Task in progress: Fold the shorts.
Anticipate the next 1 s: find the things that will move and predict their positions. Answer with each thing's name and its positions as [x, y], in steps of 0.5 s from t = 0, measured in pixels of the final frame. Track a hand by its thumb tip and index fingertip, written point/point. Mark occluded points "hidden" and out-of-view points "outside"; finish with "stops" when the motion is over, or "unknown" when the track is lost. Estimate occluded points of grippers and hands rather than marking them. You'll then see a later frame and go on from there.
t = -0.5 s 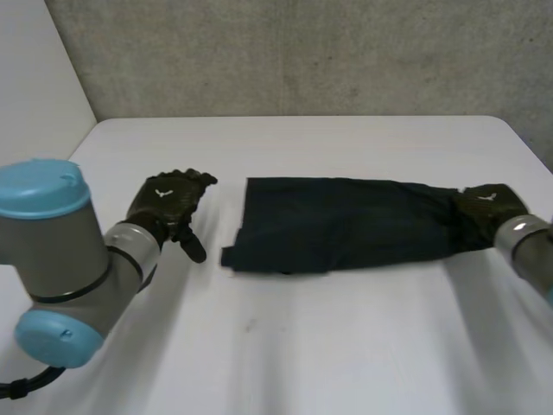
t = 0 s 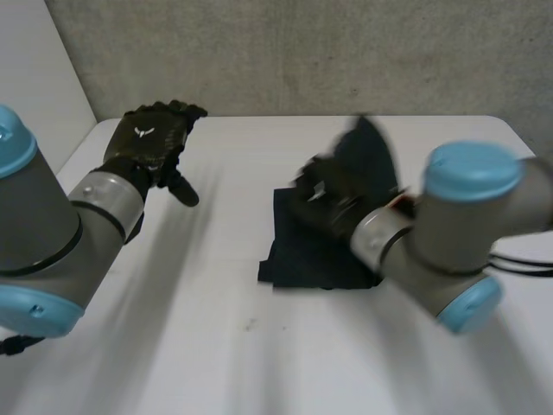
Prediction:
black shorts: [334, 227] [312, 239] [321, 243]
left five-fingered robot hand: [194, 202]/[206, 113] [242, 189]/[255, 110] [275, 264]/[289, 203]
right five-fingered robot hand: [296, 213]/[295, 185] [326, 223]/[301, 154] [357, 262]/[348, 204]

